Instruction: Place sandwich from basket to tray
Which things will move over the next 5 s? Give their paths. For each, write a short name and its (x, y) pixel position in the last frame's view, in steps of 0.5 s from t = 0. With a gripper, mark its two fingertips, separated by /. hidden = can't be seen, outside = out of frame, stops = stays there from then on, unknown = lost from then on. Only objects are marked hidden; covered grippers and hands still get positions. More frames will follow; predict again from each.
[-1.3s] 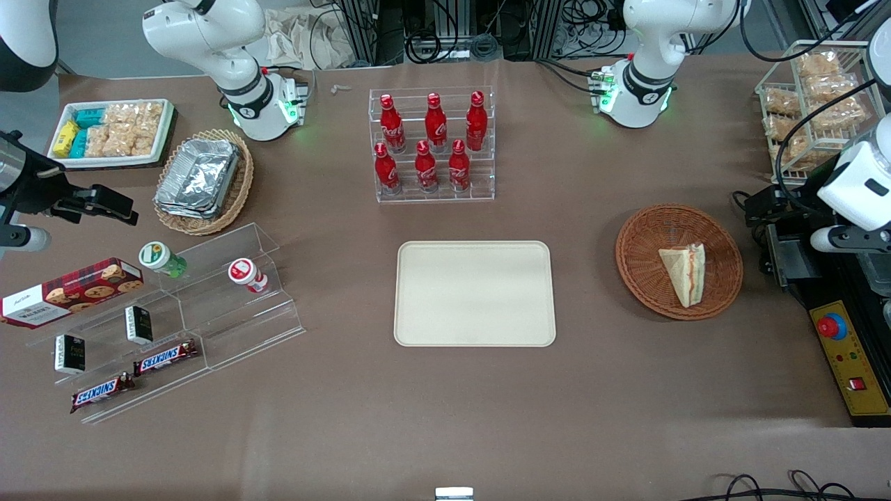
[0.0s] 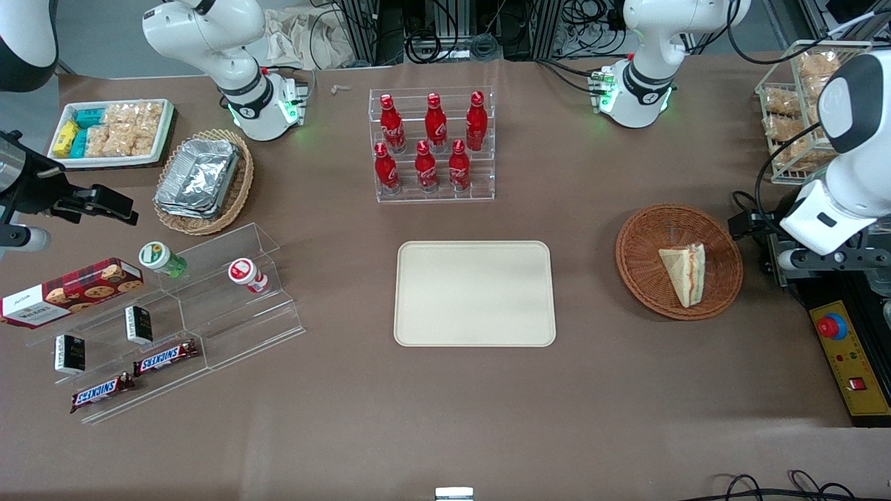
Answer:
triangular sandwich: (684, 271) (684, 271) (684, 271) (684, 271) (684, 271) (684, 271) (682, 271) (697, 269) (672, 267) (611, 274) hidden
gripper: (735, 236)/(787, 235) (719, 246)/(764, 242) (699, 249)/(738, 239) (684, 263)/(720, 251) (673, 269)/(708, 257) (674, 268)/(703, 257) (678, 263)/(690, 258) (701, 257)/(708, 254) (681, 255)/(688, 253) (614, 260)/(621, 258) (536, 273)/(543, 272)

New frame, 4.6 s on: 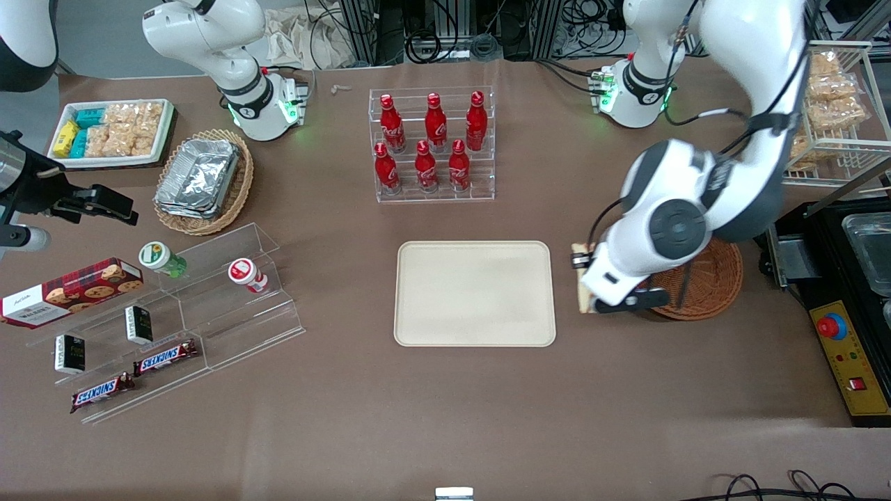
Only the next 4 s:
triangular sandwich: (592, 277) hidden hidden hidden (530, 302) stops
gripper: (591, 265)/(598, 264) (530, 276)/(536, 275) (528, 287)/(544, 284) (552, 296)/(591, 287) (660, 294)/(706, 280) (709, 272)/(760, 262) (746, 236)/(801, 232) (753, 219)/(808, 215) (761, 230)/(817, 228)

